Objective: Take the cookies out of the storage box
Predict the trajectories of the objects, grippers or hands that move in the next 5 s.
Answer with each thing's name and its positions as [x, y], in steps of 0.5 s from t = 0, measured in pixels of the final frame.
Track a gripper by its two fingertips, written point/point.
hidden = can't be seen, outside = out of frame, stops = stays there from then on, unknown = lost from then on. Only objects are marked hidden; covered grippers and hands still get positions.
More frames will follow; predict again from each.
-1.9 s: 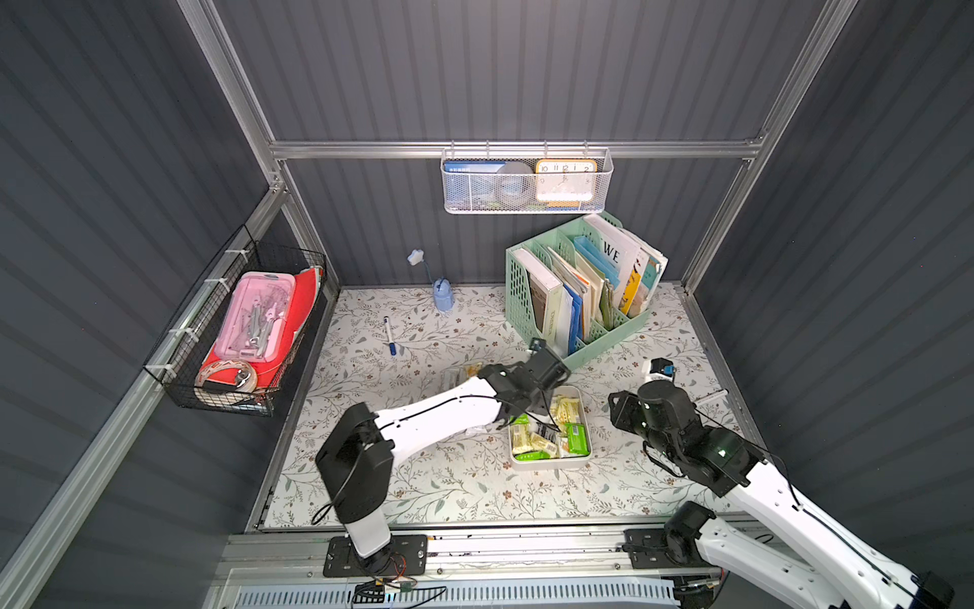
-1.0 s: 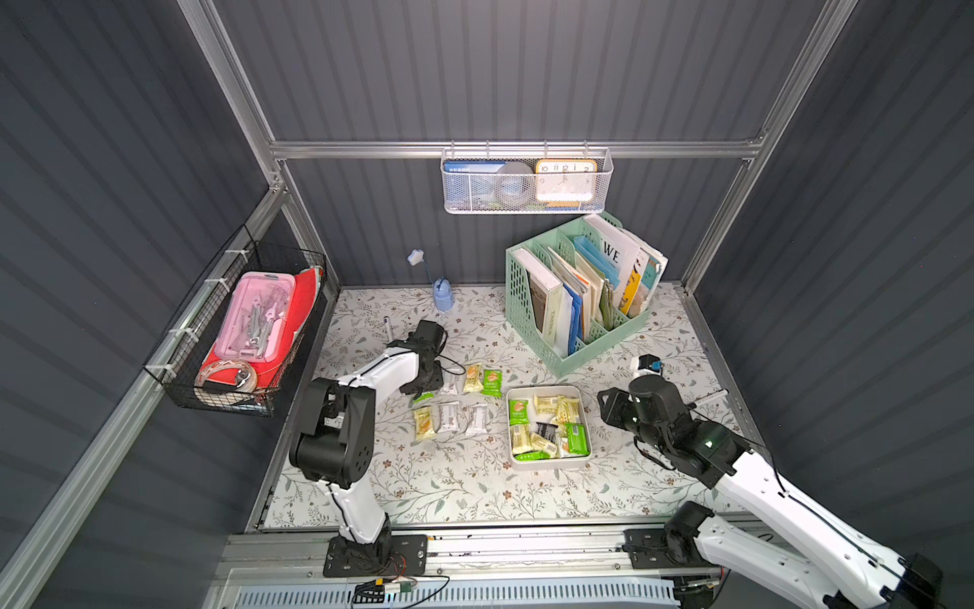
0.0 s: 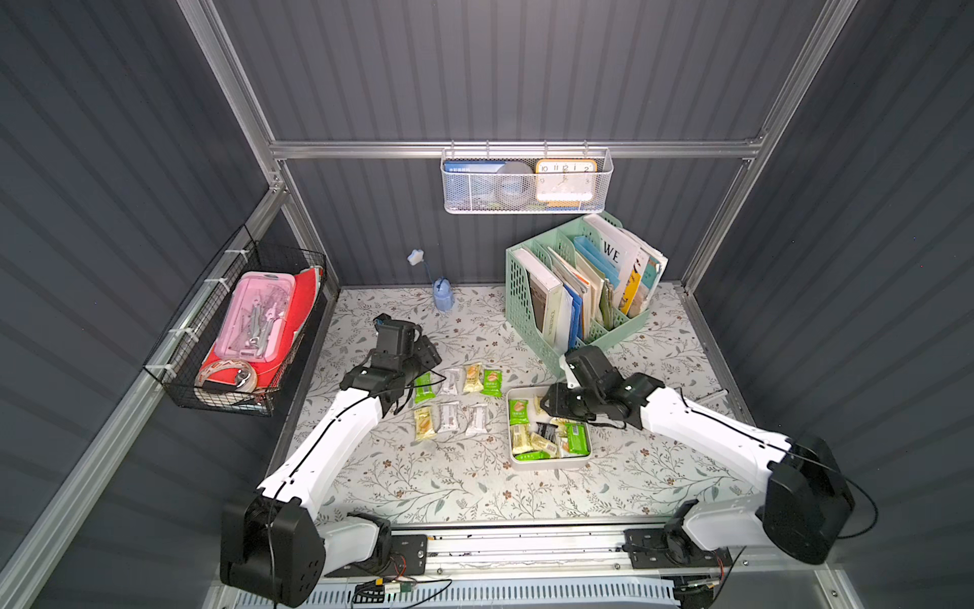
yellow cookie packet: [521, 438] [521, 438] [521, 438] [521, 438] [519, 437] [526, 430] [487, 448] [477, 451] [483, 455] stops
left gripper: [416, 376]/[435, 371] [412, 385]/[432, 381] [410, 388]/[430, 383] [409, 388]/[429, 384] [411, 386]/[430, 381] [411, 385]/[431, 381] [407, 387]/[427, 382] [400, 390]/[420, 385] [402, 387]/[422, 383] [405, 373]/[425, 369] [454, 379]/[472, 373]
right gripper: [545, 413]/[542, 397] [522, 438]/[527, 423] [519, 438]/[524, 426] [516, 437]/[521, 429] [519, 437]/[522, 429] [526, 430]/[529, 423] [487, 448]/[490, 440] [475, 450]/[478, 441] [478, 455]/[481, 440] [485, 445]/[486, 430] [536, 414]/[535, 399]

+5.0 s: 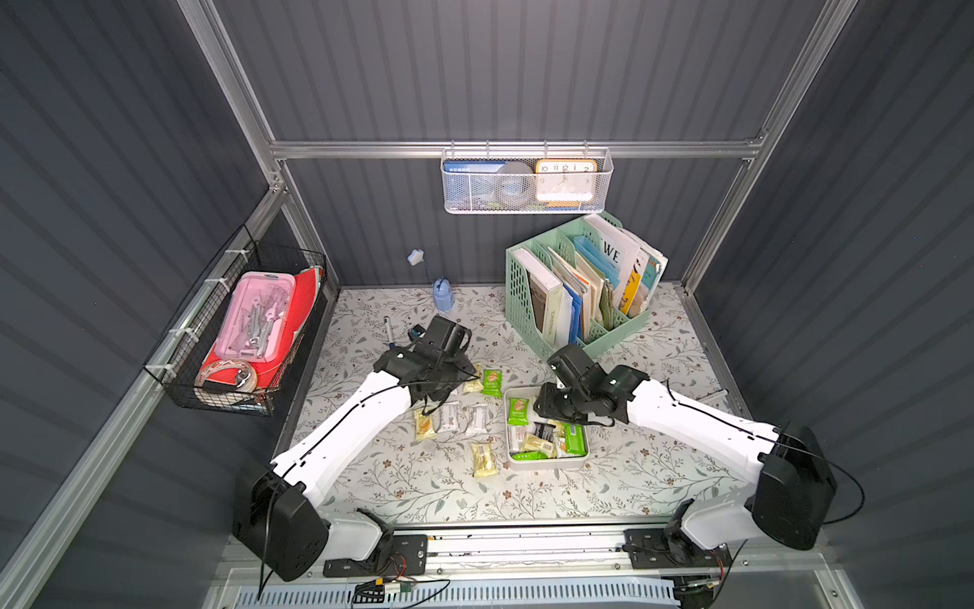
green cookie packet: [519, 411] [519, 411] [519, 412] [520, 415] [522, 416] [525, 416] [522, 415] [502, 436] [471, 461] [455, 459] [450, 458]
left gripper: [453, 379]/[472, 373] [459, 385]/[478, 378] [459, 388]/[477, 381] [452, 388]/[471, 381] [450, 388]/[468, 381] [447, 389]/[465, 382] [428, 393]/[447, 386] [399, 401]/[419, 396] [373, 415]/[393, 410] [368, 421]/[387, 416] [388, 408]/[408, 403]
right gripper: [537, 414]/[536, 399] [523, 411]/[522, 397] [513, 411]/[519, 401] [514, 415]/[526, 412] [516, 415]/[527, 413] [519, 414]/[528, 413] [516, 413]/[525, 411] [495, 435]/[504, 432] [463, 461]/[472, 457] [446, 461]/[459, 455] [464, 442]/[477, 432]

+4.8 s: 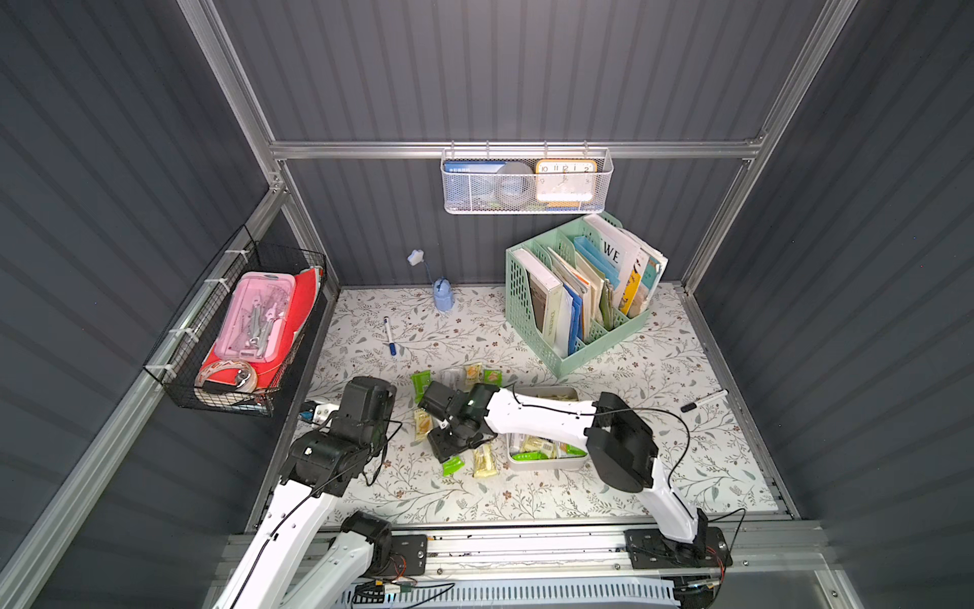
yellow cookie packet: hidden hidden [568, 410] [568, 410] [567, 410] [566, 411] [565, 412] [563, 413] [561, 412] [554, 407] [486, 381]
left gripper: [371, 419]/[391, 414] [413, 393]/[432, 386] [467, 379]/[485, 371] [549, 397]/[566, 393] [553, 401]/[569, 397] [556, 405]/[571, 400] [558, 408]/[571, 404] [558, 410]/[569, 407] [556, 408]/[567, 405] [549, 399]/[559, 396] [480, 375]/[491, 371]
right gripper: [440, 460]/[458, 452] [500, 414]/[506, 402] [556, 384]/[552, 369] [598, 399]/[594, 381] [601, 404]/[597, 387] [604, 409]/[600, 393] stops

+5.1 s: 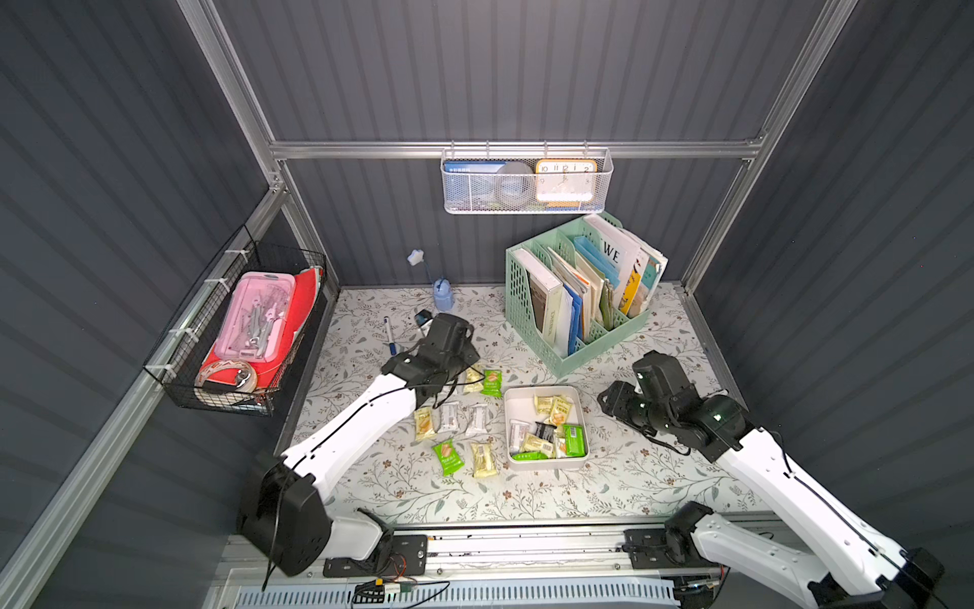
yellow cookie packet: [470, 375] hidden hidden hidden hidden hidden [396, 391] stops
left gripper: [464, 370]/[475, 365] [406, 387]/[417, 384] [397, 392]/[407, 389] [390, 396]/[403, 393] [387, 396]/[405, 393] [385, 401]/[403, 398] [377, 417]/[396, 414] stops
right gripper: [603, 411]/[598, 396] [601, 411]/[597, 396] [597, 414]/[593, 399] [594, 416]/[590, 401] [592, 417]/[588, 402] [575, 425]/[570, 411] [543, 442]/[538, 429] [544, 453]/[534, 438] [546, 460]/[534, 441] stops

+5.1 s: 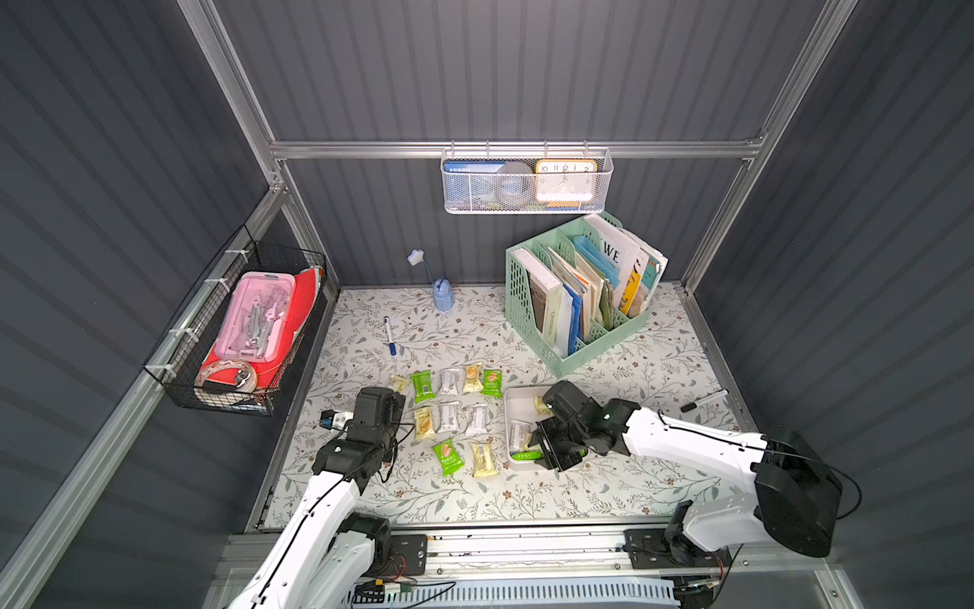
green cookie packet: [528, 455] [528, 455] [528, 455] [530, 452] [536, 447] [531, 422] [485, 401] [429, 418] [399, 431] stops
left gripper: [377, 420]/[396, 417] [376, 423]/[394, 420] [376, 425]/[394, 421] [376, 425]/[394, 422] [375, 426]/[393, 423] [368, 417]/[386, 414] [353, 419]/[372, 416] [344, 432]/[362, 429] [341, 437]/[359, 434] [343, 435]/[361, 432] [349, 428]/[368, 425]
right gripper: [539, 463]/[531, 443] [537, 463]/[533, 448] [537, 460]/[534, 450] [540, 455]/[537, 448] [547, 451]/[544, 443] [542, 427]/[538, 420] [496, 405]/[492, 397] [439, 419]/[436, 412] [410, 431]/[408, 424] [403, 431]/[401, 420] [410, 418]/[406, 405]

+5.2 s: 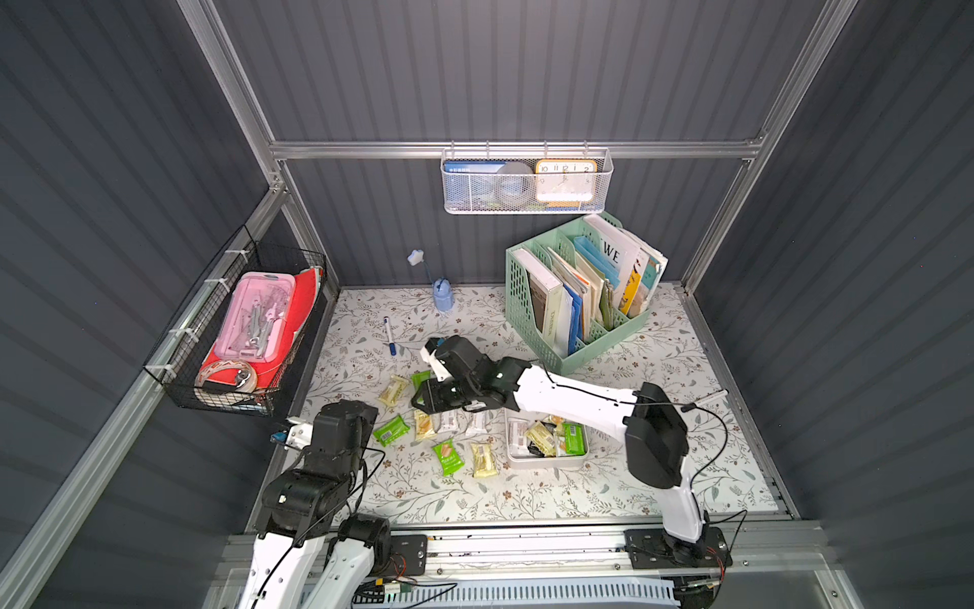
pale yellow cookie packet: [540, 438] [540, 438] [540, 438] [540, 438] [541, 439] [543, 442] [546, 440] [537, 427] [493, 464] hidden hidden
left gripper: [353, 425]/[371, 422] [387, 408]/[405, 403] [410, 397]/[428, 391] [418, 394]/[436, 388] [412, 398]/[431, 392] [405, 403]/[423, 397] [402, 407]/[420, 400] [390, 414]/[409, 408] [374, 426]/[393, 420] [355, 437]/[373, 431] [355, 438]/[373, 432]
right gripper: [416, 411]/[411, 397] [489, 411]/[486, 396] [525, 431]/[530, 419] [531, 451]/[544, 442] [532, 452]/[546, 442] [534, 451]/[545, 443] [534, 446]/[545, 438] [524, 433]/[534, 427] [479, 472]/[490, 464] [461, 508]/[471, 501] [458, 510]/[469, 504]

